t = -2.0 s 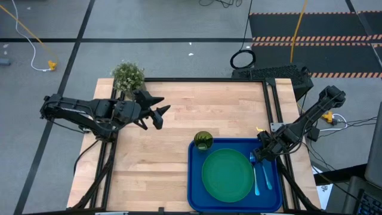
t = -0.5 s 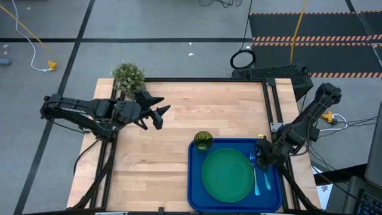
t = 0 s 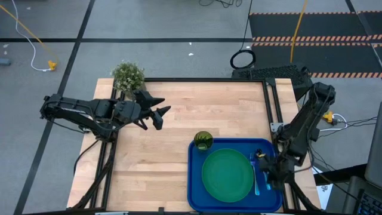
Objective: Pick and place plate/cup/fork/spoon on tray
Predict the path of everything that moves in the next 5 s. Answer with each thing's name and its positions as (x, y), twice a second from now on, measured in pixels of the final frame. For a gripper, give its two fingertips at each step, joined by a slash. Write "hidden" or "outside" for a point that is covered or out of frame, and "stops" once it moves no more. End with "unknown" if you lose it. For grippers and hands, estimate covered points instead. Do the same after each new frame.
robot's left gripper: (165, 99)/(171, 106) (165, 99)/(171, 107) (165, 99)/(171, 107) (165, 99)/(171, 107) (165, 99)/(171, 107) (165, 99)/(171, 107) (165, 99)/(171, 107) (165, 99)/(170, 107) (165, 98)/(171, 106) (163, 93)/(170, 100) (173, 95)/(175, 99)
robot's right gripper: (267, 184)/(267, 184) (267, 185)/(267, 185) (266, 188)/(266, 188) (266, 188)/(266, 188) (265, 188)/(265, 188) (265, 189)/(265, 189) (263, 187)/(263, 187) (255, 171)/(255, 171) (250, 145)/(250, 145) (252, 128)/(252, 128) (243, 123)/(243, 123)

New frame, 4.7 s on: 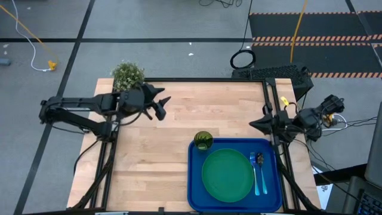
robot's left gripper: (164, 89)/(170, 97) (176, 99)/(176, 99) (177, 99)/(177, 100) (176, 99)/(177, 100) (175, 96)/(176, 98) stops
robot's right gripper: (250, 125)/(250, 125) (237, 124)/(237, 124) (231, 120)/(231, 120) (233, 118)/(233, 118) (236, 117)/(236, 117) (239, 115)/(239, 115) (239, 117)/(239, 117) (238, 120)/(238, 120) (238, 126)/(238, 126) (238, 127)/(238, 127) (240, 124)/(240, 124)

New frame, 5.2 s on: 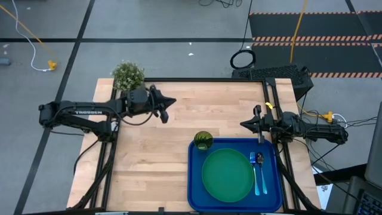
robot's left gripper: (175, 99)/(176, 100) (173, 116)/(173, 116) (162, 123)/(162, 123) (155, 127)/(155, 127) (150, 127)/(150, 127) (150, 127)/(150, 127) (151, 122)/(151, 122) (148, 120)/(148, 120) (149, 125)/(149, 125) stops

